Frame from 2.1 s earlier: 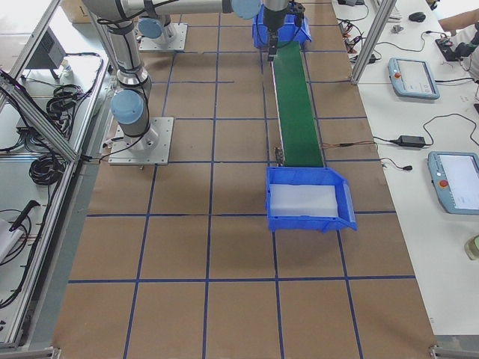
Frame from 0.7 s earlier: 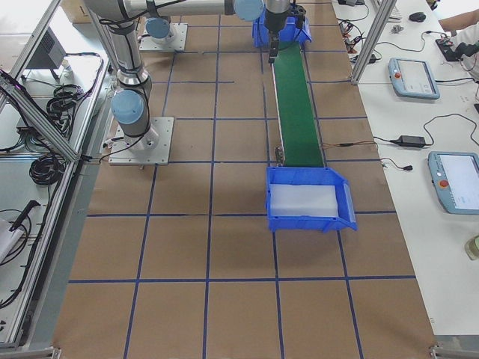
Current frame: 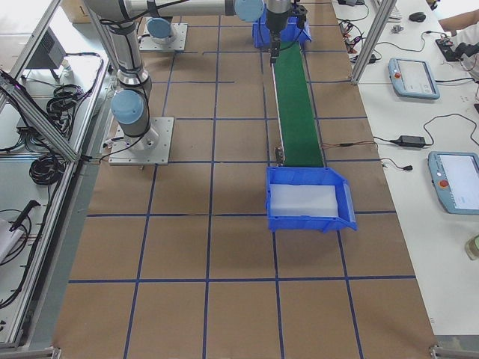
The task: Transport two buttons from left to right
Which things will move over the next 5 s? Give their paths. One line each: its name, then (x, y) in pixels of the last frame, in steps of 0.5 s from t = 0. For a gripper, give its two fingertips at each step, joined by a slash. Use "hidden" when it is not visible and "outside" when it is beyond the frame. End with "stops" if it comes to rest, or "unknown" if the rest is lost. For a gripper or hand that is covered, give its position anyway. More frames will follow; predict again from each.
robot's left gripper: (282, 15)/(279, 23) (281, 22)/(277, 30) (281, 25)/(277, 32) (280, 27)/(279, 31) (282, 8)/(280, 12) (280, 5)/(278, 9) (280, 27)/(280, 31) (280, 42)/(279, 46) (280, 44)/(279, 49) (281, 41)/(281, 48) (281, 25)/(280, 34)

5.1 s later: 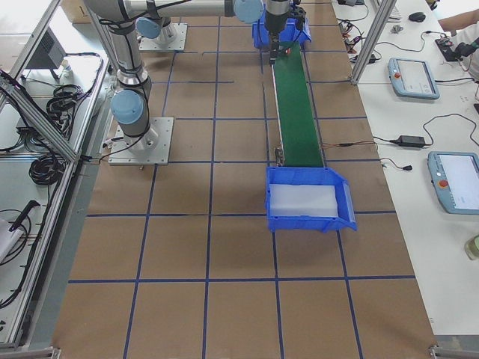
red push button: (283, 52) (283, 53) (283, 54) (283, 56) (284, 57) (284, 59) (284, 61) (284, 62) (284, 63) stops
robot's left gripper: (279, 21)/(278, 30) (269, 7)/(266, 16) (266, 5)/(259, 12) (270, 5)/(261, 10) (276, 8)/(264, 11) (280, 11)/(265, 12) (285, 14)/(270, 14) (283, 20)/(268, 19) stops

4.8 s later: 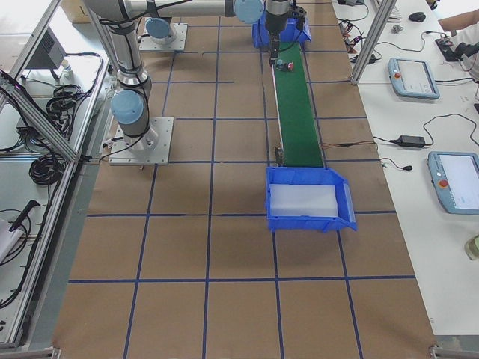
red push button: (284, 66) (285, 67) (285, 69) (285, 70) (285, 72) (286, 73) (286, 75) (286, 76) (286, 78) (286, 80) (287, 82)
robot's left gripper: (286, 20)/(271, 20) (285, 22)/(271, 22) (285, 23)/(270, 23) (285, 21)/(271, 22) (285, 21)/(270, 21) (285, 22)/(270, 22) (285, 23)/(271, 23) (285, 18)/(273, 18) (285, 9)/(272, 10) (286, 18)/(272, 20) (288, 37)/(274, 38)

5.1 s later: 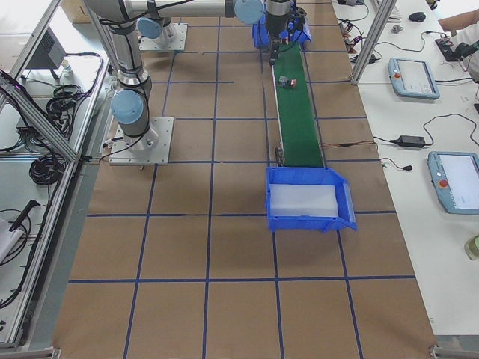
red push button: (287, 82) (287, 84) (287, 85) (288, 88) (288, 90) (288, 92) (289, 94) (289, 96) (290, 98) stops
robot's left gripper: (288, 40)/(274, 40) (289, 45)/(275, 46) (292, 41)/(275, 41) (279, 22)/(261, 22) (257, 0)/(241, 3) outside outside stops
robot's right gripper: (271, 49)/(272, 64) (271, 50)/(271, 65) (271, 49)/(272, 64) (272, 51)/(273, 66) (276, 58)/(277, 73) (282, 64)/(283, 79) (282, 65)/(283, 80) (282, 70)/(283, 85) (289, 80)/(289, 95) (290, 89)/(290, 103) (288, 92)/(288, 106)

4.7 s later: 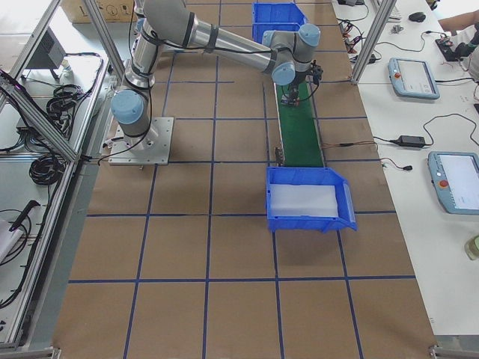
red push button: (290, 100) (290, 101) (291, 102) (292, 102) (304, 106) (312, 137) (319, 172) (318, 190) (314, 199) (314, 207) (313, 207)
robot's right gripper: (290, 90)/(289, 104) (287, 93)/(287, 107) (286, 99)/(286, 107) (287, 100)/(287, 106) (299, 102)/(299, 109) (311, 132)/(314, 140) (315, 170)/(319, 180) (311, 190)/(314, 199) (308, 194)/(312, 204) (310, 180)/(317, 201) (313, 145)/(322, 164)

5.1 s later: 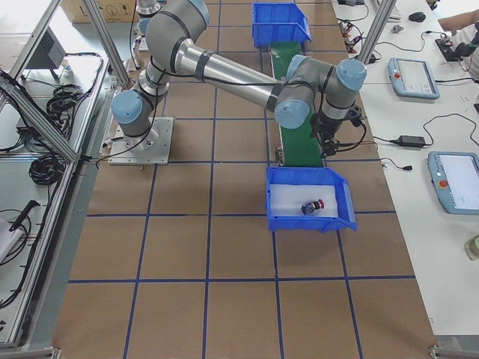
yellow push button: hidden hidden (290, 85) (290, 87) (291, 90) (291, 91) (291, 93) (292, 95) (292, 97) stops
robot's right gripper: (313, 137)/(323, 156) (303, 99)/(312, 115) (289, 84)/(296, 97) (286, 85)/(292, 99) (285, 88)/(291, 102) (284, 90)/(289, 104) (283, 91)/(287, 105) (284, 91)/(286, 106) (284, 91)/(286, 106) (286, 94)/(287, 107) (286, 99)/(287, 106)

